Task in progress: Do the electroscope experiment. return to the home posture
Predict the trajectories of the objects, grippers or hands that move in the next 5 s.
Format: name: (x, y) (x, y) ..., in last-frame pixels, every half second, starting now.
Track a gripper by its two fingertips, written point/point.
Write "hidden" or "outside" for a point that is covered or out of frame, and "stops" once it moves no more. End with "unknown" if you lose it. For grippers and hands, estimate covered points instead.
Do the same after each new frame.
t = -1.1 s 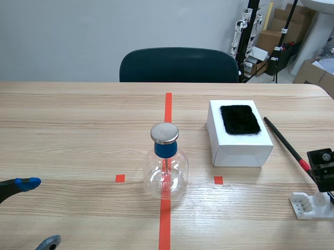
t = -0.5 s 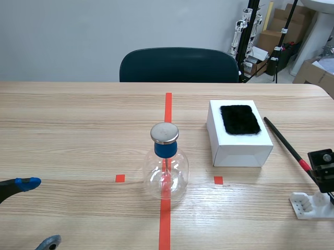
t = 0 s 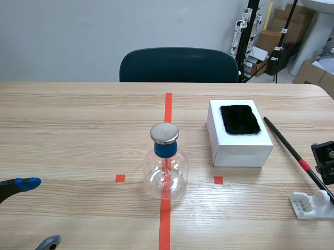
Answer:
robot's left gripper: (40, 186)/(56, 238) (40, 186)/(56, 238) (40, 186)/(56, 238) (40, 186)/(56, 238) (40, 186)/(56, 238) (40, 186)/(56, 238) (1, 147)/(11, 210) outside/(14, 217) (18, 144)/(59, 221) (23, 143)/(67, 221) (27, 148)/(70, 224)
robot's right gripper: (316, 146)/outside (283, 163)/(330, 131) (259, 174)/(300, 130) (248, 186)/(284, 138) (255, 194)/(294, 145) (260, 201)/(300, 151) (264, 206)/(304, 154) stops

